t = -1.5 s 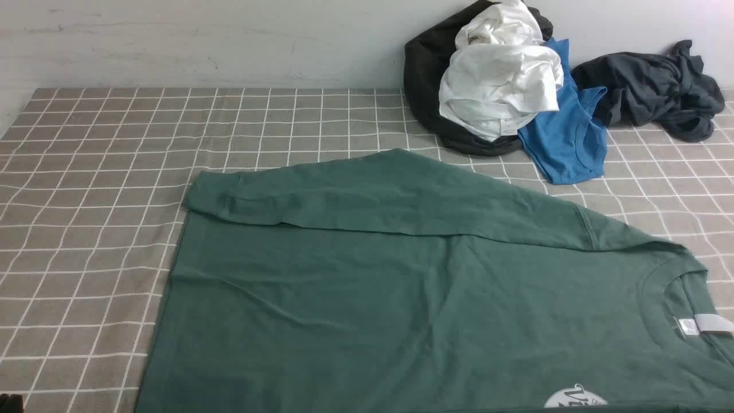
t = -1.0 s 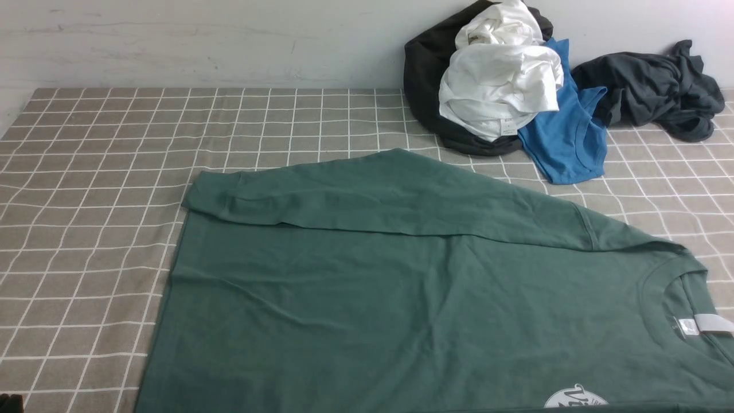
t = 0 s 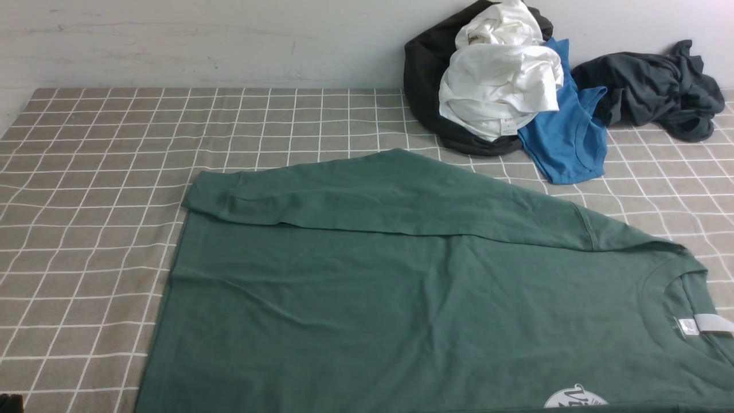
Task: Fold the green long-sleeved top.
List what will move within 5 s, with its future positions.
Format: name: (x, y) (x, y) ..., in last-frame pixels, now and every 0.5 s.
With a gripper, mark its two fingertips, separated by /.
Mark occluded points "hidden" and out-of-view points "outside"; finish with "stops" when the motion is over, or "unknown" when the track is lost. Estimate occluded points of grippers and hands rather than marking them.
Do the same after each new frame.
robot's left gripper: (11, 412)/(11, 412) (45, 394)/(45, 394) (61, 376)/(61, 376) (48, 314)/(48, 314) (64, 386)/(71, 391) outside outside outside (219, 260)/(220, 261) (209, 254)/(231, 270) (167, 173)/(211, 187)
robot's right gripper: outside outside outside outside (694, 355)/(694, 354) outside (666, 401)/(666, 400) (665, 400)/(665, 400) (664, 394)/(664, 394) (665, 388)/(665, 388) (651, 295)/(660, 291)

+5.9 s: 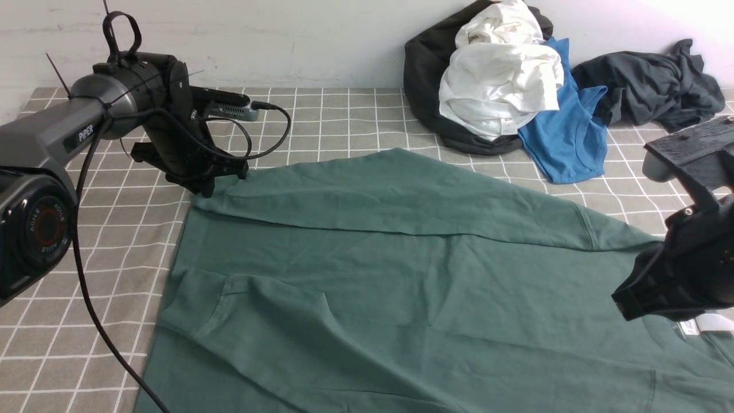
robot's left gripper: (208, 190)/(212, 190) (180, 177)/(182, 177) (135, 337)/(138, 338) (124, 394)/(164, 406) outside outside outside outside outside outside outside
robot's right gripper: (627, 301)/(635, 297) (629, 293)/(638, 288) (610, 345)/(616, 335) (593, 361)/(600, 351) (591, 363)/(597, 353) stops

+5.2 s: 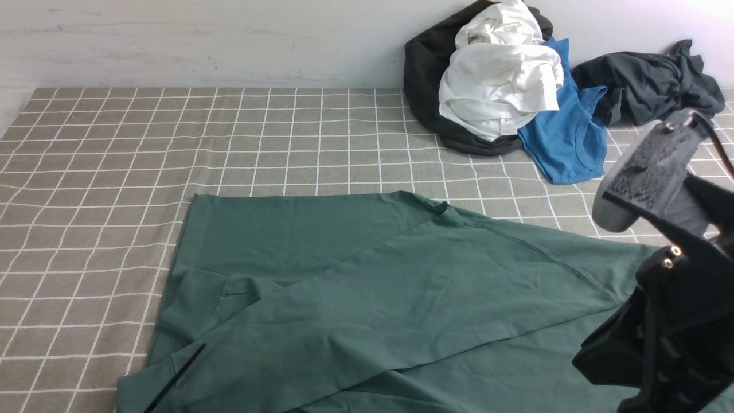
green long-sleeved top: (413, 317) (410, 318) (407, 319) (405, 320) (405, 320) (405, 320) (394, 310) (382, 284) (388, 271) stops
robot's left gripper: outside outside outside outside outside outside outside (163, 217)/(164, 220) (203, 192)/(205, 195) (171, 149)/(193, 171) (175, 171)/(202, 188)
robot's right gripper: (589, 365)/(595, 355) (589, 366)/(595, 355) (596, 366)/(601, 354) outside outside outside (634, 365)/(634, 362) (587, 237)/(588, 235) (553, 225)/(556, 222) (544, 197)/(570, 180) (410, 269)/(431, 249)

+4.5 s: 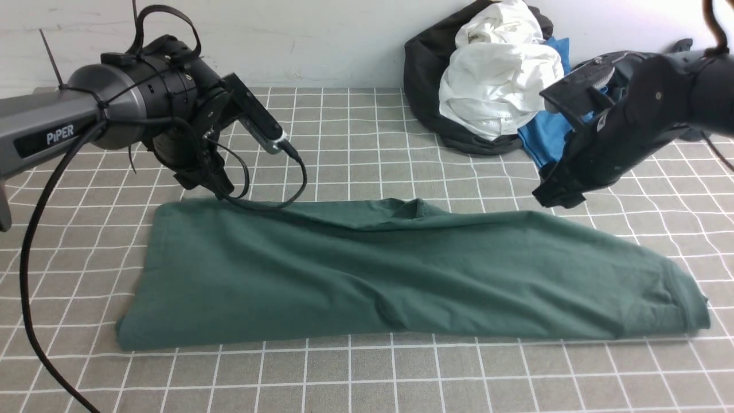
green long-sleeved top: (389, 274) (389, 274) (389, 274) (389, 274) (389, 274) (389, 273) (389, 273) (389, 273) (389, 273) (430, 263) (508, 246)
robot's left gripper: (178, 154)/(196, 175) (172, 166)/(201, 184) (184, 198)/(191, 202) (191, 160)/(200, 164) (170, 252)/(178, 256) (157, 255)/(165, 260) (134, 261)/(143, 266) (122, 260)/(131, 265) stops
robot's right gripper: (546, 200)/(571, 183) (416, 267)/(437, 247) (453, 191)/(481, 185) (507, 168)/(535, 158) (416, 233)/(418, 232) (448, 183)/(448, 183) (557, 167)/(557, 167) (683, 251)/(696, 250) (643, 297)/(697, 300) (673, 277)/(679, 277) outside

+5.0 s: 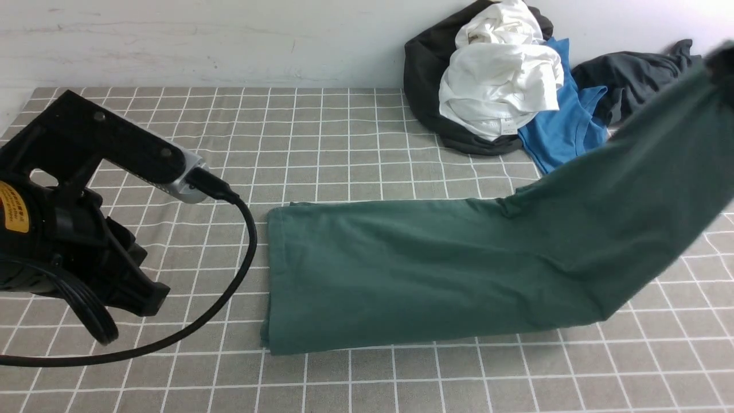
green long-sleeved top: (513, 244) (423, 265) (407, 272) stops
robot's left gripper: (125, 255)/(134, 261) (107, 247)/(117, 252) (97, 253)/(107, 258) (97, 252)/(106, 258) (98, 253)/(108, 259) (3, 256)/(15, 262) outside outside stops
robot's right gripper: (733, 95)/outside (365, 205)/(369, 203) (286, 226)/(306, 221) (333, 202)/(358, 191) (264, 290)/(273, 285) (279, 178)/(288, 171) (450, 173)/(461, 163) outside outside (728, 276)/(728, 276) outside

